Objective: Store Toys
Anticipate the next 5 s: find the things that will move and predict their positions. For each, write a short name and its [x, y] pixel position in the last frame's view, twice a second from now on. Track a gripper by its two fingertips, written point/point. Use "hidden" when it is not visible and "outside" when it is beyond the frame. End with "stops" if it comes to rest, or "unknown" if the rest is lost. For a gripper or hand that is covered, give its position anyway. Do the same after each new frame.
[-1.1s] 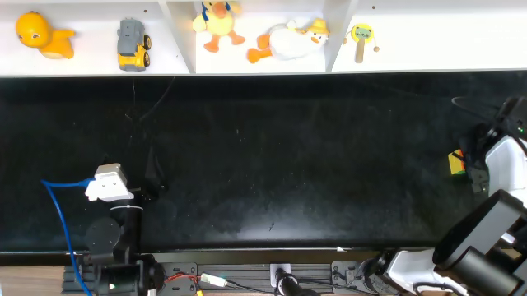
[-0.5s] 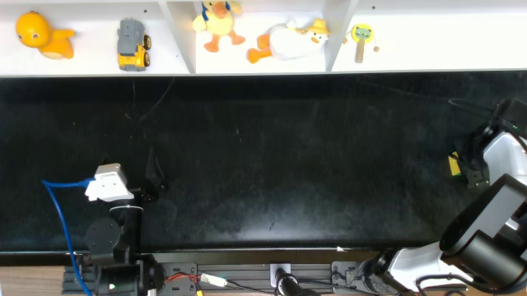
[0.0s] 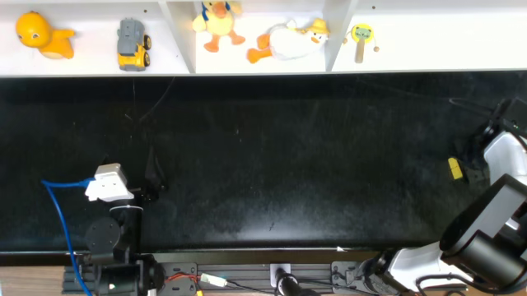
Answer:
multicolored puzzle cube: [463, 165] [497, 123] [483, 87] [469, 51] [455, 39] [455, 33] [453, 38] stops
right gripper: [458, 170]/[454, 152] [487, 123]/[489, 105] [471, 83]/[485, 78] [455, 43]/[481, 51] [441, 30]/[468, 37] [444, 24]/[470, 28] [434, 36]/[473, 36] [424, 57]/[469, 54] [397, 91]/[448, 86] [383, 111]/[437, 105] [381, 121]/[433, 117]

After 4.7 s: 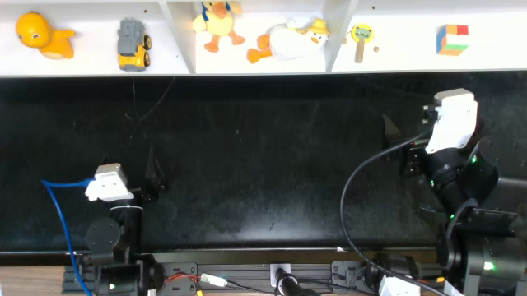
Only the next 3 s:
right gripper: [383, 114]/[437, 108] [380, 125]/[431, 123] [370, 143]/[415, 147] [367, 147]/[409, 153] stops

